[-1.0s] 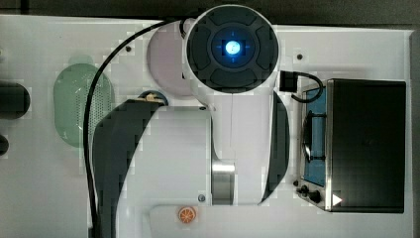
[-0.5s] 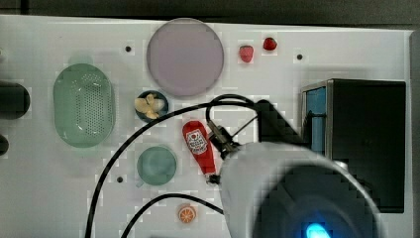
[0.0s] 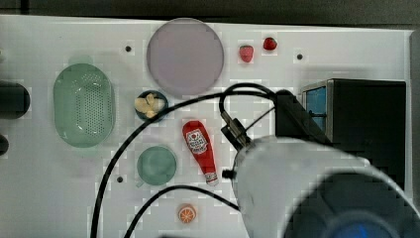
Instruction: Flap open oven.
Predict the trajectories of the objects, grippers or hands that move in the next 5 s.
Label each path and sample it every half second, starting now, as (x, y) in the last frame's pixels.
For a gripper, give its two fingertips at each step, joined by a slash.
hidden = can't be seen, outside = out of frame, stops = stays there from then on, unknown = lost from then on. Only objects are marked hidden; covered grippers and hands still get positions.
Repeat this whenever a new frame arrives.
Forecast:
blue oven door with black handle: (315, 135) (315, 135) (315, 135) (315, 135) (315, 135) (315, 135) (315, 135) (303, 135) (289, 134) (279, 134) (279, 134)
gripper: (259, 166)/(242, 145) (266, 165)/(255, 154) (325, 168)/(312, 160) (353, 151)/(340, 148) (324, 146)/(313, 145) (326, 141)/(315, 140) (326, 143)/(315, 143) (311, 138)/(301, 138) (276, 133)/(268, 134) (255, 144)/(249, 145) (255, 140)/(249, 141)

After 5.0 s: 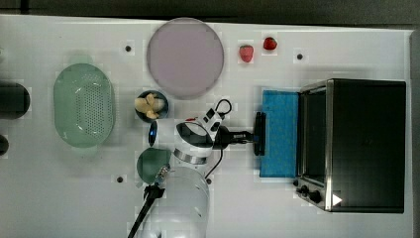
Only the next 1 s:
gripper: (255, 140)/(249, 141) (245, 133)/(238, 131) (222, 104)/(214, 95)

